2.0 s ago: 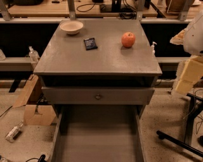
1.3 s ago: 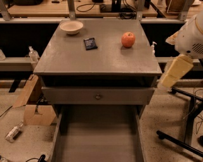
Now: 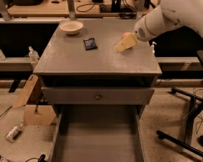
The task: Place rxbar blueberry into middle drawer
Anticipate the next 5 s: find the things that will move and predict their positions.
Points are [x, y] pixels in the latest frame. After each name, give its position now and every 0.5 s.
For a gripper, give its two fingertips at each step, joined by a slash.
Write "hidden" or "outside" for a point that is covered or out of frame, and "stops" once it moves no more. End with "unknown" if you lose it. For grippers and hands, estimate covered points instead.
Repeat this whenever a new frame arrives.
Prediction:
robot gripper with yellow fingers: [116, 51]/[135, 30] [111, 47]/[131, 27] [101, 39]/[124, 21] [93, 30]/[123, 18] [83, 33]/[115, 25] [77, 39]/[108, 33] [75, 47]/[104, 40] [79, 46]/[100, 41] [83, 45]/[97, 41] [85, 44]/[95, 41] [84, 44]/[94, 40]

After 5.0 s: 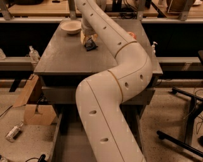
dark blue snack bar: [90, 44] [91, 31] [92, 18] [99, 1] [107, 21] [121, 54] [131, 92] [128, 98] [126, 102] [124, 115] [122, 124]
robot gripper with yellow fingers: [84, 44]/[94, 40] [83, 30]/[95, 27] [84, 16]/[96, 13] outside outside [113, 51]/[113, 46] [123, 90]/[123, 87] [120, 97]/[121, 93] [119, 100]/[120, 97] [118, 114]/[118, 111] [116, 123]/[116, 120]

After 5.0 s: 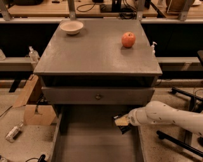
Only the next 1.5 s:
dark blue snack bar: [122, 124] [121, 129] [121, 132] [122, 132]
robot gripper with yellow fingers: [116, 123]/[116, 120] [115, 127]/[116, 124] [115, 131]/[116, 128] [116, 130]/[117, 127]

